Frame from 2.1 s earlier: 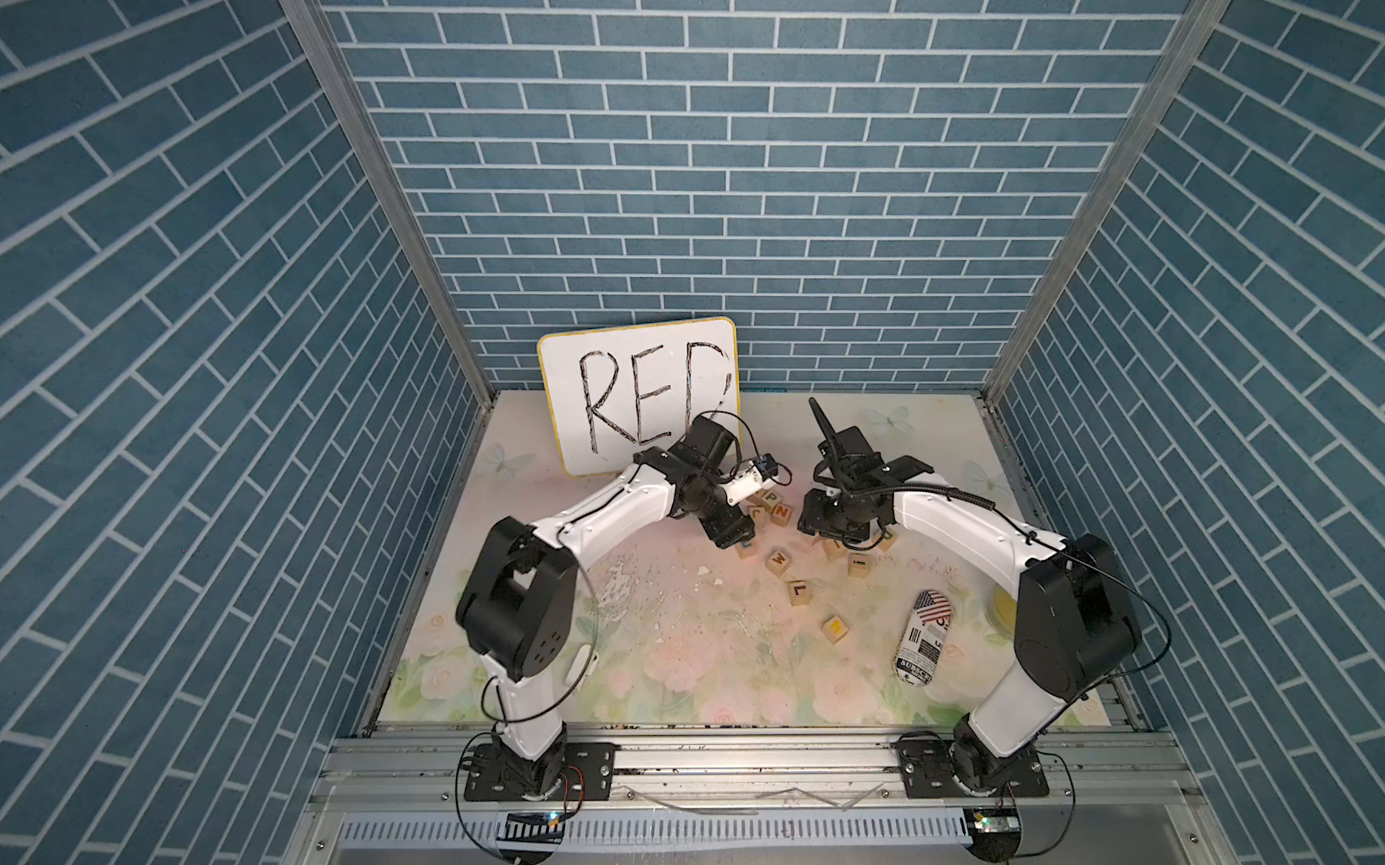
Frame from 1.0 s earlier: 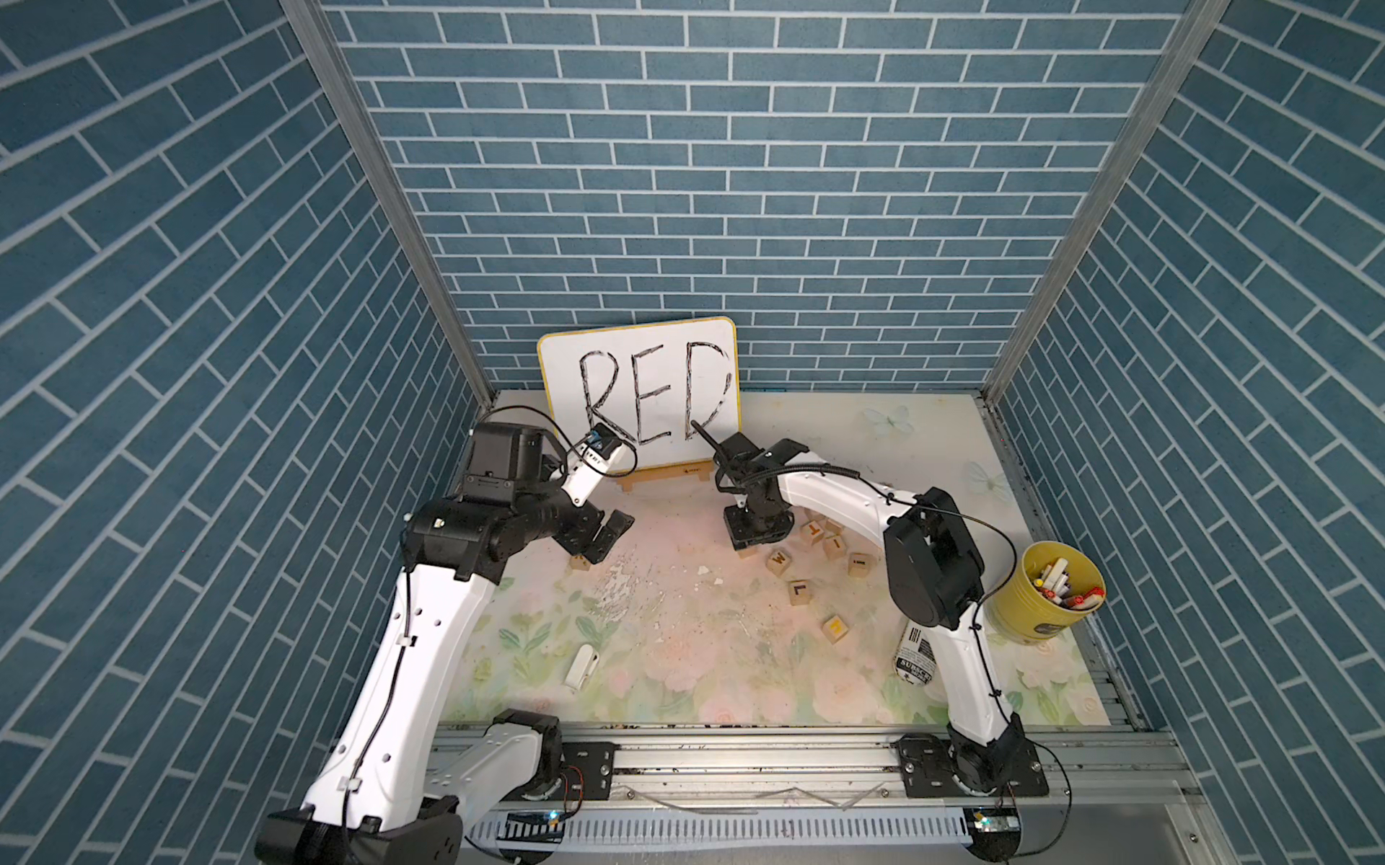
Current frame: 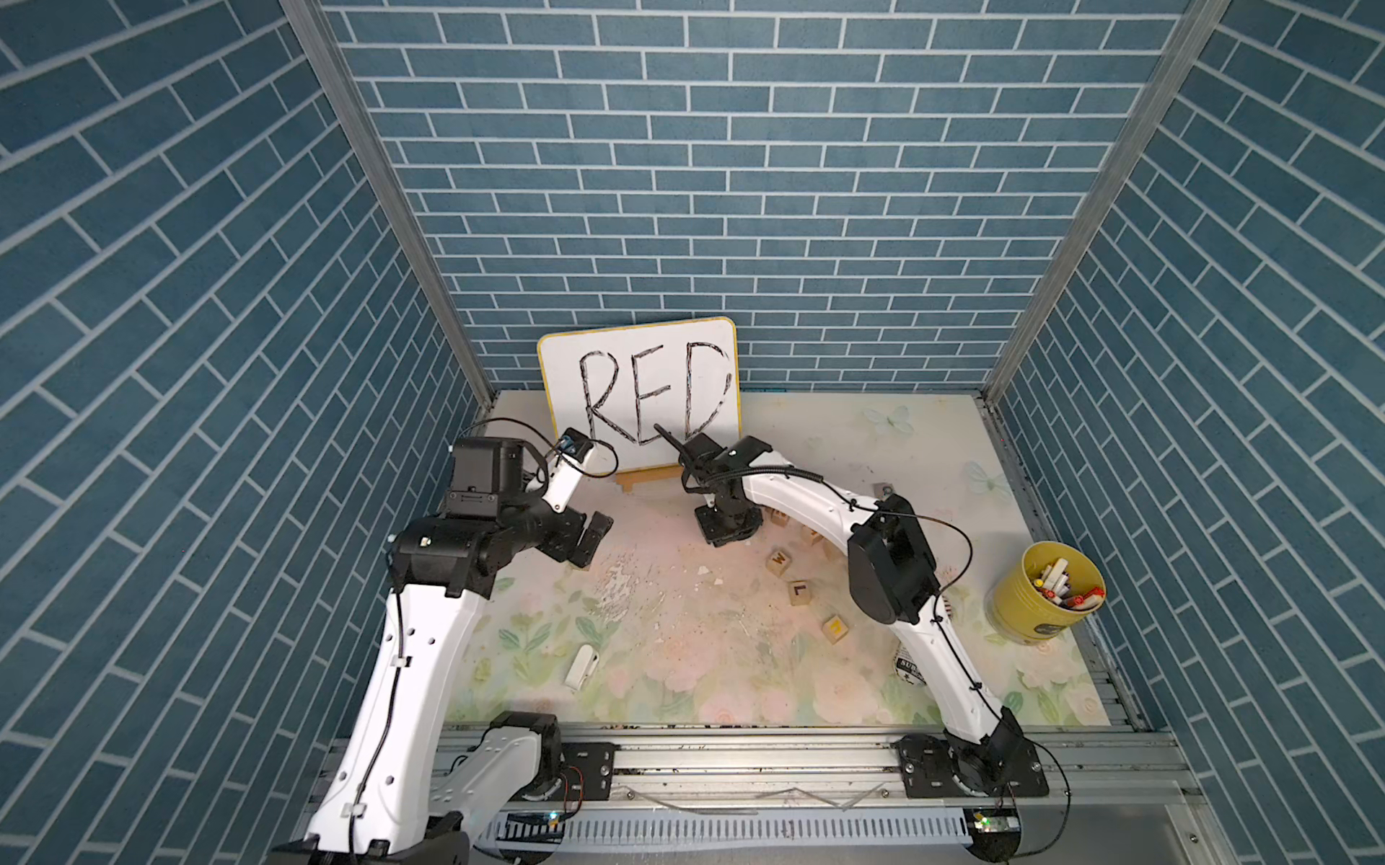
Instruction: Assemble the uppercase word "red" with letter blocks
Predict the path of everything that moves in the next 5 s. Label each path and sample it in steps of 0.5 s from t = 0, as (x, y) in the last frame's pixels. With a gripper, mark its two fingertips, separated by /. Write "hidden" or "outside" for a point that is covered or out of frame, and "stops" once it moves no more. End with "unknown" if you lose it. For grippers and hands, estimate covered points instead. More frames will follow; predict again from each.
wooden block with blue letter E: hidden hidden hidden hidden (682, 554) (682, 554) (682, 554) (677, 554) (665, 556) (643, 558) (628, 558)
robot's left gripper: (555, 491)/(610, 523) (508, 483)/(574, 499) (509, 486)/(575, 502) (500, 482)/(567, 486) (571, 504)/(626, 505) (641, 519)/(690, 519) (653, 546)/(697, 542) (655, 554)/(690, 551) (656, 555)/(672, 554) (623, 553)/(640, 552) (619, 558)/(636, 557)
robot's right gripper: (715, 544)/(729, 539) (668, 558)/(682, 554) (670, 567)/(691, 559) (674, 560)/(701, 548) (763, 517)/(791, 513) (785, 537)/(813, 533) (800, 549)/(829, 545) stops

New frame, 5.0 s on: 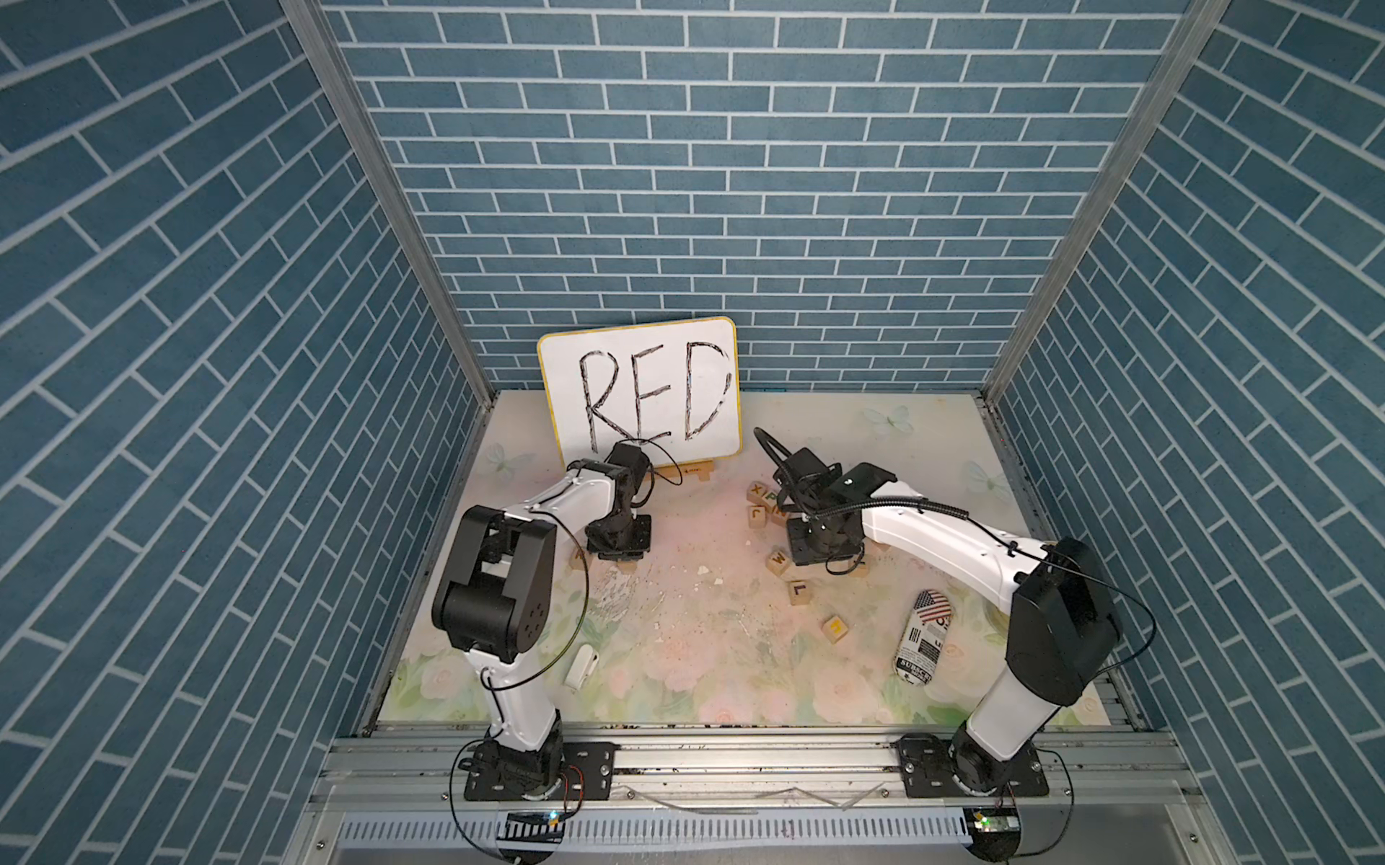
robot's left gripper: (619, 558)/(636, 557) (612, 559)/(644, 558) (628, 476)/(668, 476) (664, 442)/(709, 461) (670, 450)/(712, 473) (668, 450)/(711, 473) (669, 451)/(711, 474) (668, 450)/(711, 473) (665, 447)/(707, 472) (643, 437)/(689, 462) (598, 418)/(651, 442)
robot's right gripper: (799, 554)/(823, 551) (797, 555)/(824, 551) (820, 558)/(850, 556) (857, 545)/(887, 551) (877, 545)/(906, 555) (874, 532)/(899, 542) (873, 532)/(891, 540) (874, 535)/(889, 540) (873, 536)/(888, 540) (850, 522)/(865, 525) (744, 518)/(759, 515)

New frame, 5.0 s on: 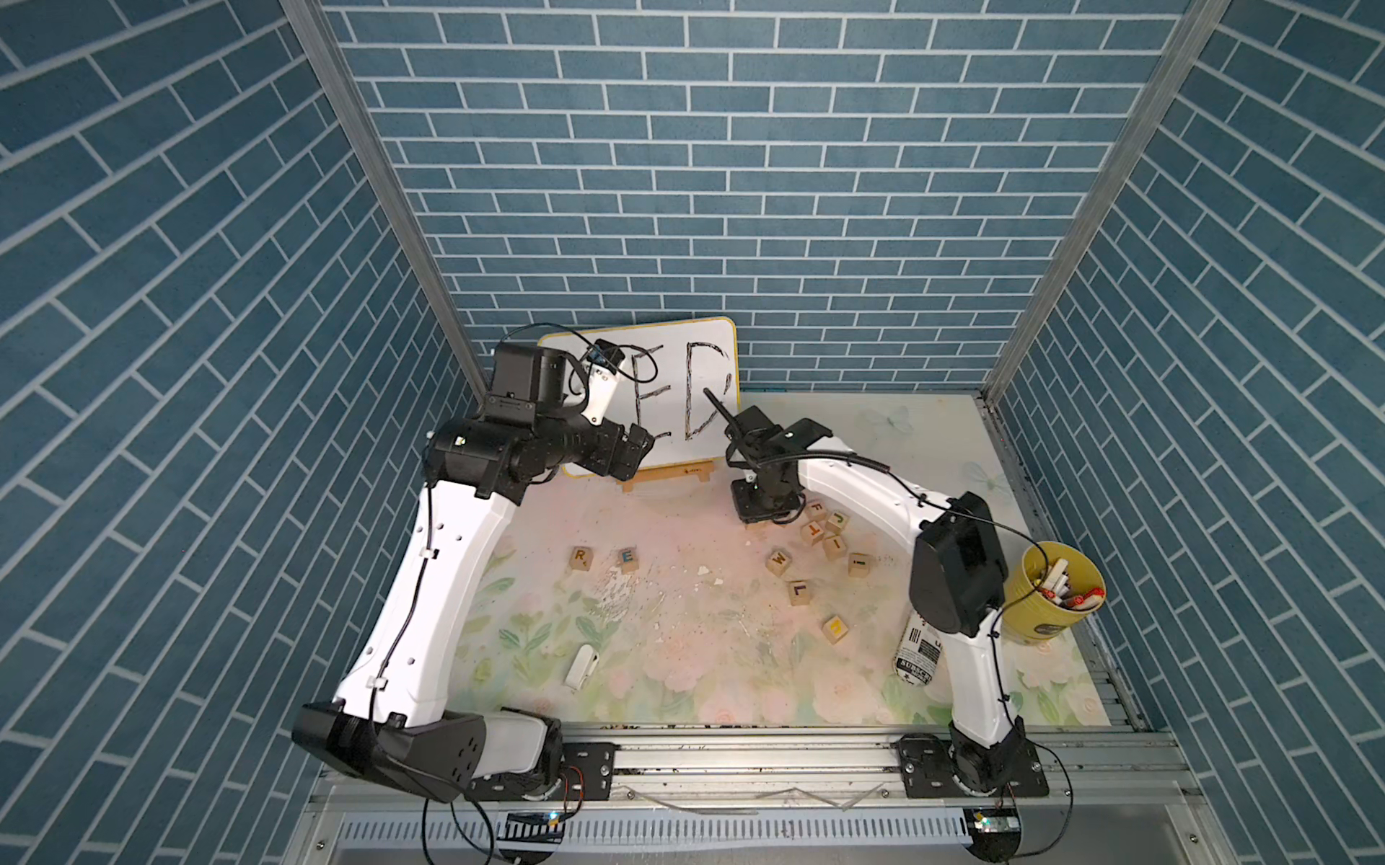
robot's left gripper: (598, 418)/(651, 442) (594, 425)/(648, 449) (596, 429)/(649, 454) (591, 416)/(647, 446) (585, 410)/(641, 447) (656, 499)/(690, 538) (692, 526)/(716, 562) (697, 530)/(719, 559) (698, 540)/(719, 568) (701, 548)/(714, 565) (696, 552)/(708, 563)
robot's right gripper: (744, 518)/(759, 515) (702, 551)/(715, 545) (696, 560)/(709, 553) (694, 557)/(717, 544) (698, 518)/(721, 508) (822, 492)/(845, 492) (845, 525)/(867, 524) stops

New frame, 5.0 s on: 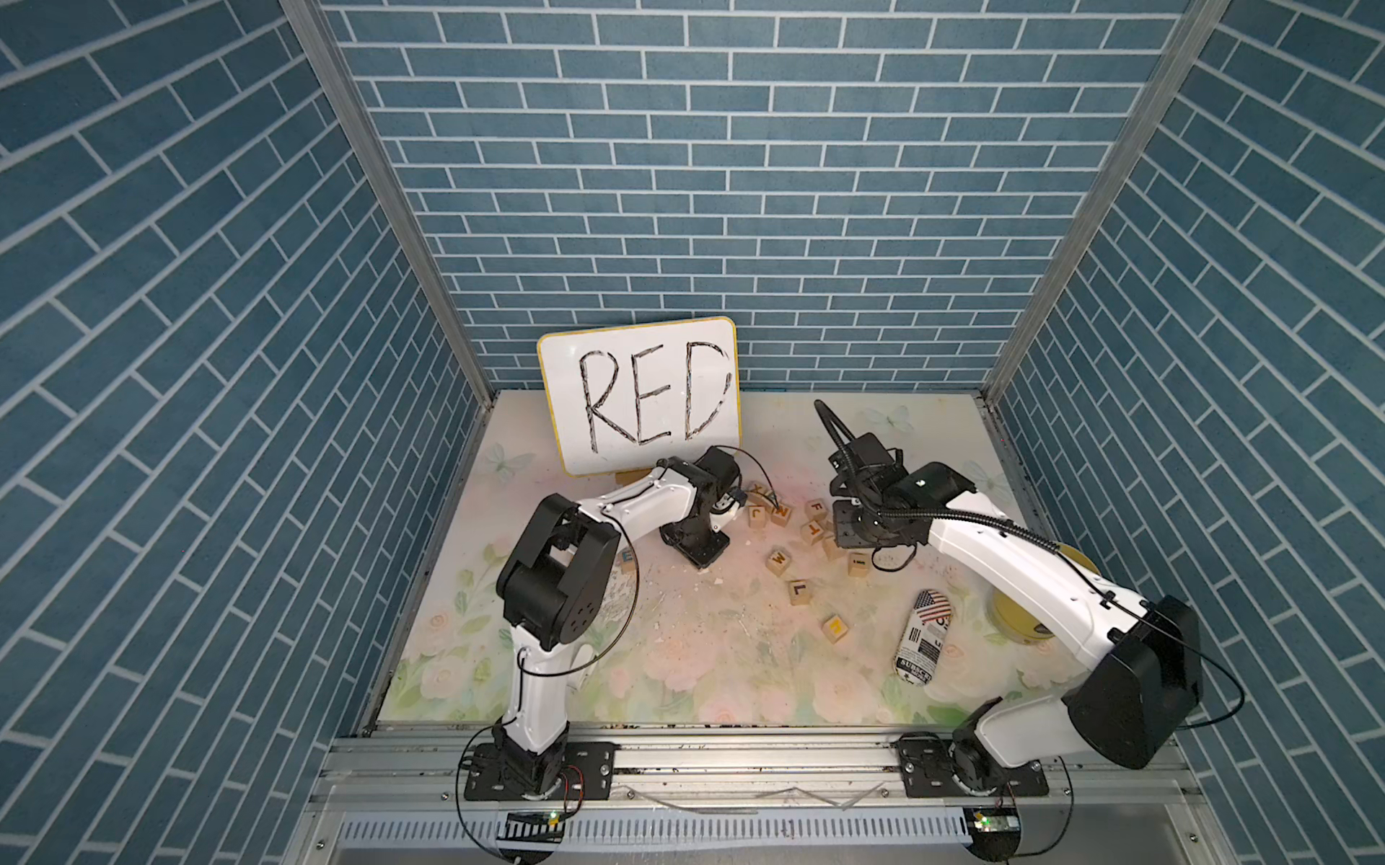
robot's left gripper: (695, 554)/(707, 564) (670, 558)/(686, 566) (652, 564)/(668, 568) (652, 564)/(680, 570) (625, 523)/(662, 528) (604, 548)/(636, 546) (611, 561)/(638, 560) (607, 562)/(638, 563) (602, 483)/(653, 496) (545, 514)/(600, 518) (559, 514)/(609, 522)
robot's right gripper: (845, 531)/(865, 530) (836, 534)/(855, 533) (834, 535)/(853, 535) (834, 536)/(852, 536) (830, 533)/(848, 532) (829, 533)/(847, 533) (828, 535)/(846, 535) (827, 535)/(846, 534) (805, 516)/(839, 510) (854, 491)/(896, 488) (937, 530)/(989, 542)

